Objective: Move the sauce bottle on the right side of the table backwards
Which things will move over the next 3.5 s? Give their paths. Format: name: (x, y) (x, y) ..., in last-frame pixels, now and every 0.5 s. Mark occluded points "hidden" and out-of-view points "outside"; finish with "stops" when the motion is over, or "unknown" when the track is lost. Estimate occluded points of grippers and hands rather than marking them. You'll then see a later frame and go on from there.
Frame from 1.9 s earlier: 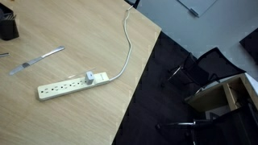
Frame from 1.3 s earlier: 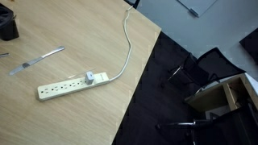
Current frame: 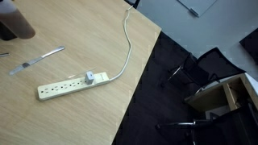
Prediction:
brown sauce squeeze bottle: (16, 19) hidden hidden hidden hidden (33, 11) (34, 11) (35, 11)

